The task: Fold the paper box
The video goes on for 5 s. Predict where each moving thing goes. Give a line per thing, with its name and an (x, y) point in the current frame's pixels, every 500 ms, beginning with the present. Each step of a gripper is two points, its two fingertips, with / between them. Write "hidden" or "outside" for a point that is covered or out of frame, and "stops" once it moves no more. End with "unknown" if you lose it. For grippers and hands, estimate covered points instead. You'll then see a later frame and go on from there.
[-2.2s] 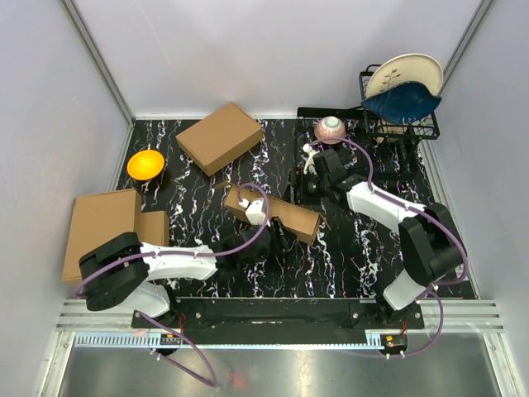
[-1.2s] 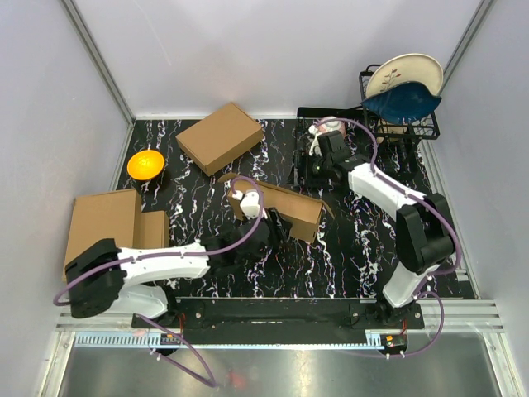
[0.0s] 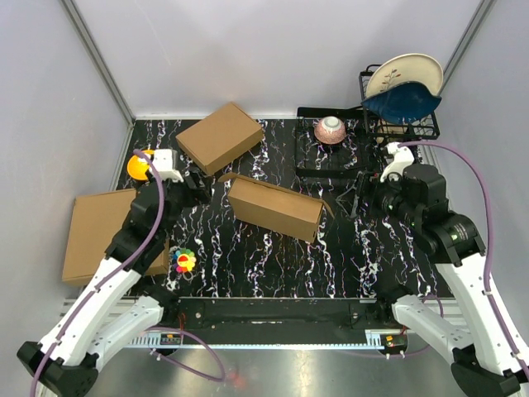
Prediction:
left gripper: (201, 175)/(210, 197) (205, 174)/(213, 195) (209, 171)/(214, 191) (216, 174)/(216, 194) (223, 178)/(218, 198) (225, 179)/(219, 200) (226, 180)/(220, 200) (227, 179)/(221, 198) (228, 177)/(222, 193) stops
right gripper: (337, 199)/(354, 218) (332, 199)/(344, 218) (326, 199)/(334, 218) (329, 196)/(334, 216) (330, 193)/(335, 214) (328, 195)/(335, 212) (324, 198)/(334, 211) (322, 200)/(333, 210) stops

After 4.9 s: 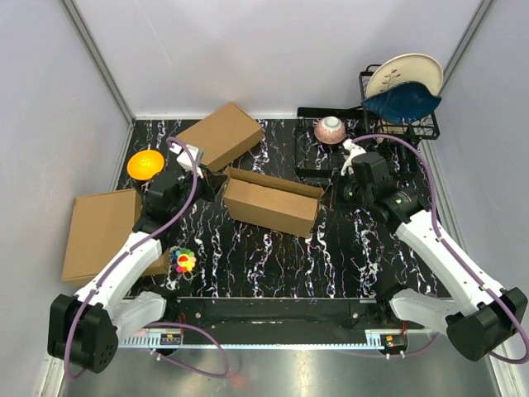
right gripper: (321, 198)/(332, 208) (317, 198)/(329, 206) (315, 196)/(328, 204) (315, 198)/(328, 204) (316, 200)/(328, 205) (321, 205)/(333, 211) (324, 207)/(336, 214) (320, 205)/(332, 211) (314, 205)/(328, 209) (311, 204)/(325, 207) (310, 203)/(325, 205)

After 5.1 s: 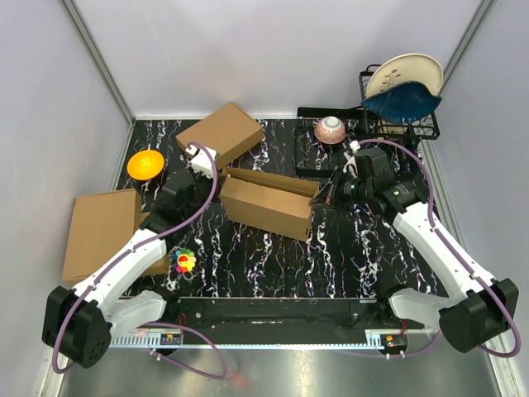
brown cardboard box with flaps: (269, 203) (268, 203) (268, 203) (274, 203) (278, 203) (279, 202) (281, 201) (282, 200) (283, 199) (282, 202) (280, 205)
left gripper: (225, 175)/(220, 190) (225, 175)/(220, 189) (226, 175)/(221, 189) (230, 177)/(226, 191) (232, 179)/(229, 192) (233, 179)/(230, 192) stops
right gripper: (310, 203)/(325, 205) (308, 199)/(324, 202) (307, 197)/(324, 200) (313, 193)/(330, 198) (325, 192)/(339, 201) (334, 194)/(344, 204) (334, 189)/(342, 200) (332, 187)/(340, 197) stops

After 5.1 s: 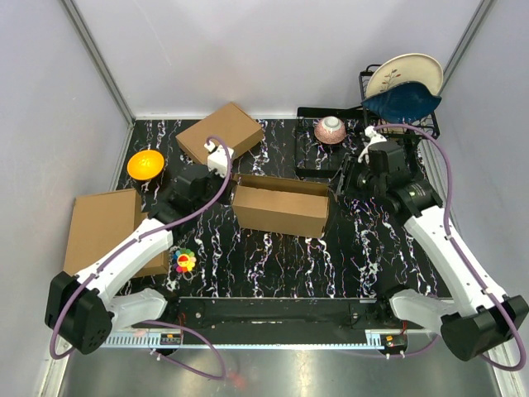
brown cardboard box with flaps: (280, 205) (280, 206) (279, 207) (277, 204) (274, 197) (278, 195) (285, 196) (285, 195) (285, 194) (282, 198) (278, 205)
left gripper: (237, 179)/(232, 193) (237, 179)/(232, 193) (237, 179)/(232, 193) (235, 181)/(231, 194) (233, 183)/(229, 195) (235, 182)/(231, 194) (239, 181)/(235, 192) (239, 184)/(235, 194) (238, 189)/(235, 199) (234, 191)/(231, 203) (225, 191)/(224, 208)
right gripper: (331, 184)/(338, 198) (314, 197)/(326, 207) (297, 210)/(314, 215) (294, 209)/(311, 215) (295, 205)/(310, 212) (299, 205)/(312, 213) (304, 206)/(315, 215) (314, 201)/(322, 215) (326, 195)/(329, 214) (328, 191)/(329, 211) (328, 186)/(332, 204)

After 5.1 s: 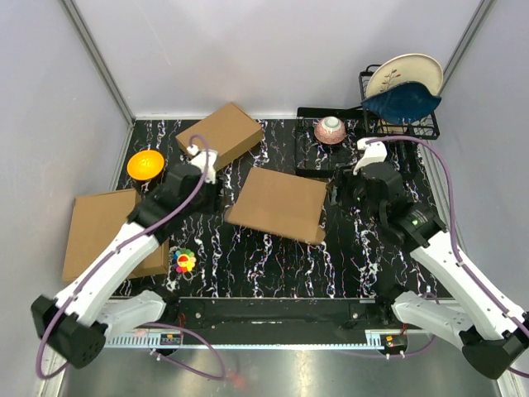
brown cardboard box with flaps: (278, 206) (276, 209) (277, 210) (281, 211) (287, 211) (277, 213) (276, 213) (277, 212) (269, 217) stops
left gripper: (224, 191)/(223, 209) (222, 199)/(218, 216) (243, 206)/(234, 222) (250, 206)/(241, 221) (254, 205)/(246, 217) (239, 211)/(235, 223) (227, 222)/(227, 239) (236, 242)/(241, 265) (244, 244)/(245, 262) (219, 230)/(222, 245) (232, 222)/(225, 240)
right gripper: (328, 185)/(332, 203) (310, 196)/(317, 209) (295, 215)/(304, 222) (296, 218)/(305, 224) (302, 218)/(309, 224) (307, 213)/(312, 220) (306, 178)/(311, 187) (298, 175)/(303, 184) (302, 198)/(307, 207) (306, 221)/(309, 231) (266, 214)/(279, 220)

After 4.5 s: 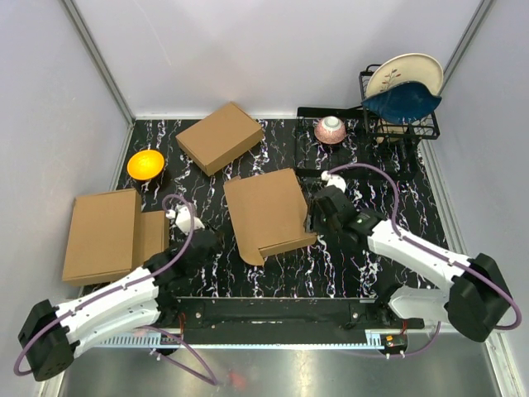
brown cardboard box with flaps: (269, 214) (269, 214) (266, 215) (268, 214) (270, 212) (270, 212) (269, 208) (267, 203) (267, 196) (268, 189) (273, 189)
left gripper: (219, 230)/(222, 245) (233, 222)/(225, 240) (238, 225)/(230, 241) (239, 220)/(231, 236) (243, 219)/(234, 232) (244, 219)/(235, 232) (245, 216)/(234, 230) (246, 210)/(234, 225) (252, 199)/(241, 215) (267, 187)/(255, 204) (278, 184)/(266, 201)
right gripper: (306, 222)/(309, 232) (266, 214)/(279, 220) (262, 219)/(276, 223) (263, 218)/(277, 223) (266, 218)/(279, 222) (287, 213)/(295, 219) (298, 207)/(304, 214) (298, 203)/(304, 211) (296, 200)/(302, 208) (295, 200)/(302, 208) (299, 201)/(305, 211)

